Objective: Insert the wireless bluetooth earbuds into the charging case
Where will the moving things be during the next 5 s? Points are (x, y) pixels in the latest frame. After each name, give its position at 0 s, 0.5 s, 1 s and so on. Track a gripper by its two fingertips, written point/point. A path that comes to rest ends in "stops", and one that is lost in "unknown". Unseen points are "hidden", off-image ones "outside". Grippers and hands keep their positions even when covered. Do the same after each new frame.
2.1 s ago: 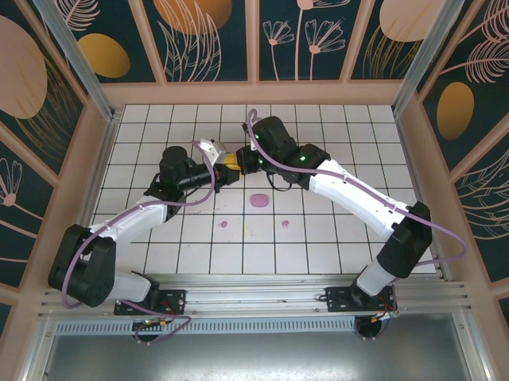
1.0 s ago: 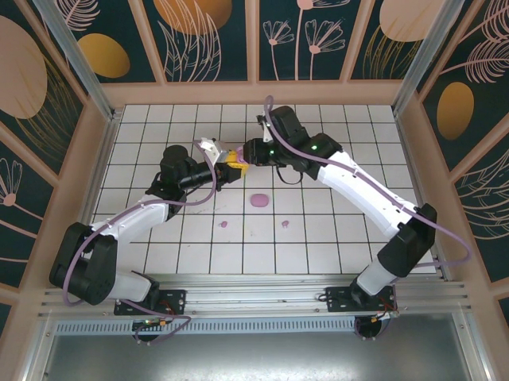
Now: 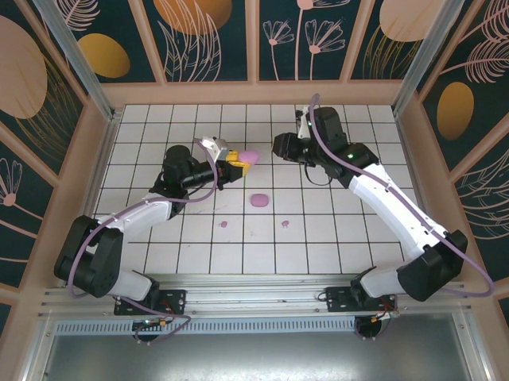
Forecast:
pink earbud: hidden hidden hidden hidden hidden hidden (284, 150) (284, 150) (283, 153) (283, 157) (284, 161)
robot's right gripper: (275, 145)/(282, 146) (253, 163)/(256, 163) (249, 149)/(252, 150) (254, 149)/(257, 149) (258, 150)/(261, 150) (284, 146)/(290, 148) (287, 143)/(292, 145) (283, 140)/(283, 140) (278, 146)/(278, 146) (280, 152)/(281, 152) (284, 157)/(286, 157)

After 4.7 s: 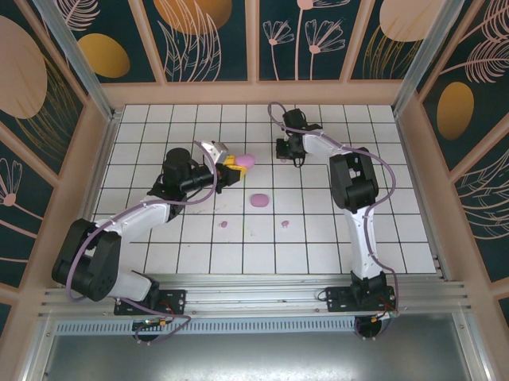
pink earbud: (283, 160) (285, 162) (282, 166) (279, 169) hidden hidden hidden hidden hidden hidden hidden
robot's right gripper: (282, 155)/(283, 155) (287, 157)/(290, 158) (282, 164)/(287, 162) (283, 157)/(288, 155) (273, 167)/(276, 162) (277, 170)/(280, 165) (279, 170)/(281, 166) (279, 165)/(280, 164) (279, 159)/(280, 158) (276, 159)/(276, 159) (261, 169)/(261, 169)

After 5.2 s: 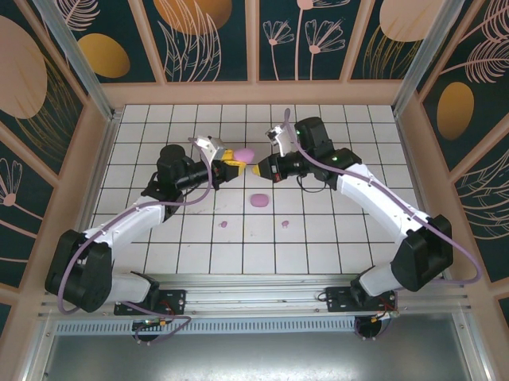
robot's right gripper: (256, 170)/(256, 170) (250, 158)/(250, 158) (252, 162)/(252, 162) (252, 167)/(252, 167) (250, 159)/(250, 159) (249, 155)/(249, 155) (249, 158)/(250, 158) (248, 159)/(252, 157) (248, 157)/(252, 156) (273, 146)/(280, 144) (256, 148)/(265, 150)

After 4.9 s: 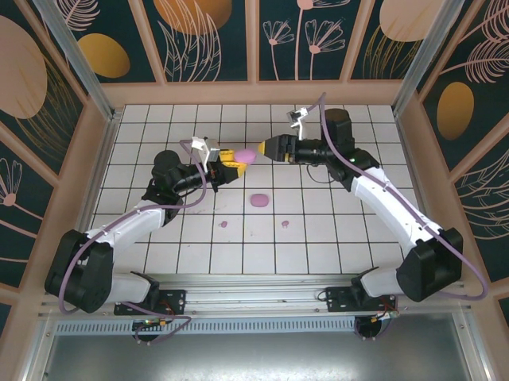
pink charging case: (245, 156) (245, 156) (246, 155) (250, 154) (265, 157) stops
robot's left gripper: (241, 158)/(244, 163) (242, 157)/(244, 162) (242, 157)/(245, 162) (232, 149)/(247, 170) (192, 150)/(219, 158) (196, 161)/(222, 166) (198, 161)/(224, 167) (203, 162)/(228, 171) (215, 174)/(234, 186) (210, 182)/(230, 192) (210, 184)/(230, 194)
robot's right gripper: (260, 148)/(269, 150) (248, 150)/(257, 155) (244, 152)/(247, 155) (254, 143)/(256, 146) (269, 150)/(272, 153) (265, 148)/(269, 152) (267, 149)/(273, 154) (274, 152)/(284, 153) (260, 196)/(268, 186) (257, 206)/(262, 194) (258, 208)/(263, 197)

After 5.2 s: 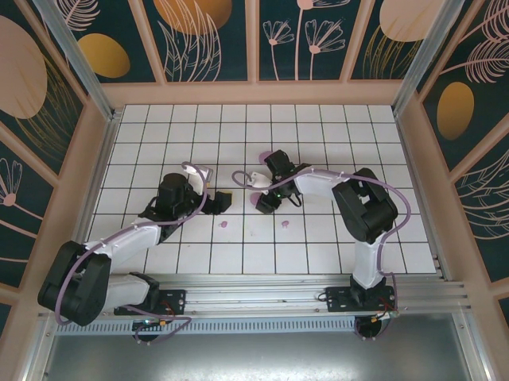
pink charging case: (259, 200) (254, 190) (251, 183) (253, 189) (253, 189) (252, 188) (252, 188) (250, 185) (248, 182) (246, 179) (244, 177)
robot's left gripper: (210, 184)/(231, 193) (218, 179)/(234, 193) (229, 163)/(239, 191) (238, 173)/(243, 197) (245, 177)/(246, 196) (246, 180)/(247, 197) (248, 181)/(249, 196) (249, 187)/(249, 192) (242, 185)/(243, 190) (240, 181)/(241, 186) (238, 179)/(240, 184)
robot's right gripper: (259, 207)/(263, 198) (259, 207)/(262, 199) (252, 191)/(254, 181) (255, 198)/(256, 188) (255, 198)/(256, 188) (255, 198)/(256, 188) (254, 198)/(256, 188) (255, 197)/(257, 186) (268, 180)/(275, 163) (251, 187)/(258, 170) (249, 178)/(257, 162)

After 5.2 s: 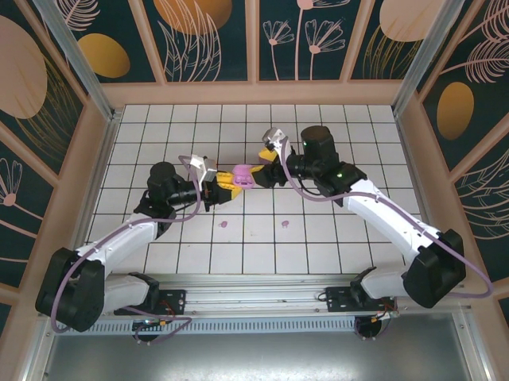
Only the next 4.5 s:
pink charging case: (243, 176) (242, 171) (232, 162) (219, 161) (199, 162) (195, 163) stops
robot's left gripper: (238, 181)/(239, 186) (236, 177)/(238, 182) (227, 169)/(230, 173) (216, 170)/(220, 173) (194, 171)/(199, 173) stops
robot's right gripper: (250, 171)/(260, 156) (253, 169)/(263, 155) (265, 167)/(277, 161) (275, 194)/(283, 197) (240, 216)/(244, 218) (227, 219)/(230, 221) (221, 219)/(226, 222) stops

